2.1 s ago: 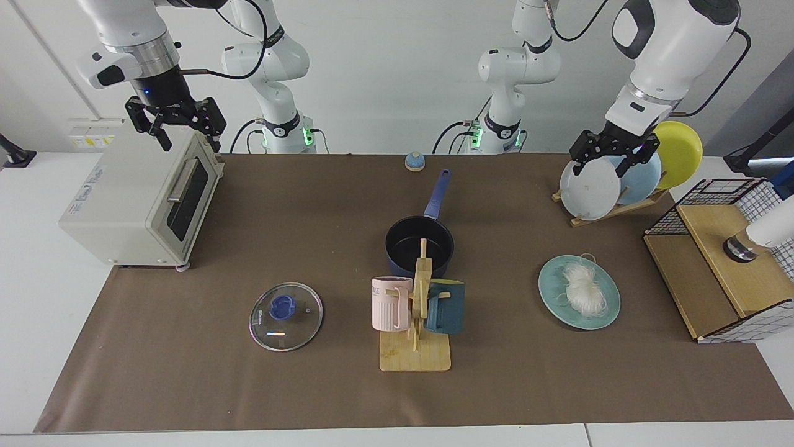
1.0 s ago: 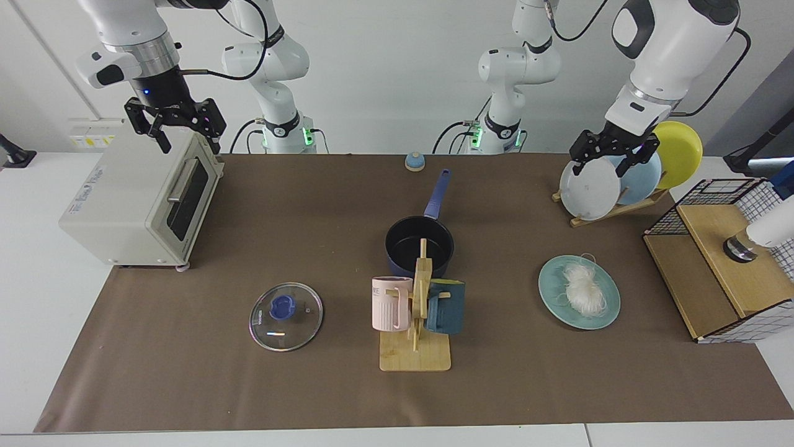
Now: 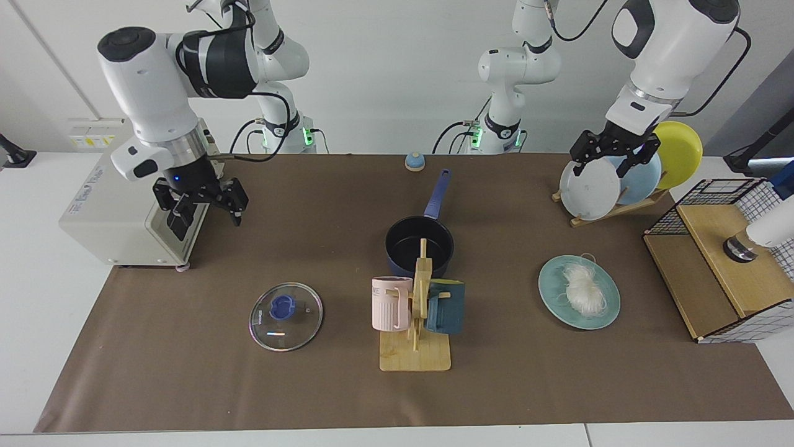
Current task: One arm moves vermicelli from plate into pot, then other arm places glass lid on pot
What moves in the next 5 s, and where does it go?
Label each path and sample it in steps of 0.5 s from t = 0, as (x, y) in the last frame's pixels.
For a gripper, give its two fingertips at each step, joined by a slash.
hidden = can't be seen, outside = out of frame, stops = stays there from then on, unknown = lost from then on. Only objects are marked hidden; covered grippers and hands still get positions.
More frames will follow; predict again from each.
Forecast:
white vermicelli bundle: (584, 288) (584, 288) (584, 288) (584, 288) (584, 286) (576, 275) (529, 242) (448, 234) (423, 249) (419, 251) (417, 251)
glass lid with blue knob: (287, 317) (287, 317) (287, 317) (287, 317) (287, 317) (287, 317) (287, 317) (285, 319) (277, 310) (273, 273) (274, 239)
robot's left gripper: (578, 173)/(617, 175) (588, 227)/(627, 226) (580, 285)/(616, 284) (569, 298)/(602, 297) (571, 301)/(591, 299) (570, 289)/(584, 287) (524, 251)/(540, 248) (433, 240)/(448, 239) (412, 253)/(426, 252) (412, 259)/(426, 257) (408, 256)/(434, 255)
robot's right gripper: (193, 223)/(237, 224) (211, 264)/(252, 266) (232, 295)/(271, 295) (259, 314)/(297, 314) (264, 320)/(301, 319) (265, 310)/(301, 310) (268, 310)/(300, 309) (274, 315)/(293, 314) (268, 305)/(287, 305) (264, 266)/(282, 265) (266, 236)/(283, 235)

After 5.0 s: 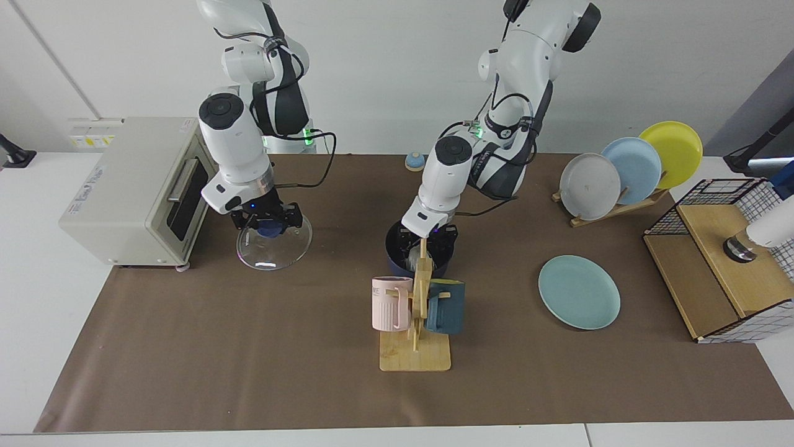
glass lid with blue knob: (274, 240) (279, 229) (334, 217) (383, 221) (414, 236) (423, 244) stops
robot's left gripper: (408, 256)/(433, 255) (453, 233)/(491, 231) (558, 184)/(598, 186) (586, 178)/(627, 181) stops
robot's right gripper: (265, 236)/(283, 236) (271, 224)/(288, 224) (327, 210)/(344, 212) (378, 215)/(394, 218) (414, 228)/(430, 232) (416, 240)/(432, 244) (414, 240)/(430, 244) (411, 238)/(427, 242) (407, 235)/(433, 242) (406, 223)/(441, 232) (379, 210)/(419, 216)

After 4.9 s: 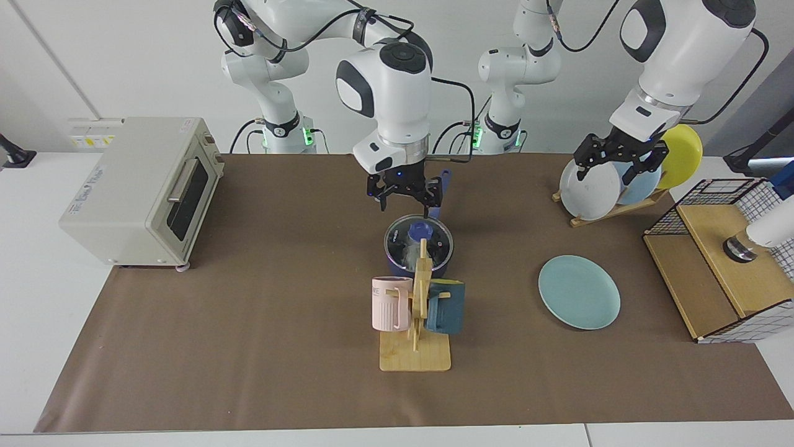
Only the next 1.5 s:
robot's right gripper: (384, 209)/(424, 216) (315, 216)/(356, 219) (236, 197)/(279, 198) (187, 170)/(231, 172)

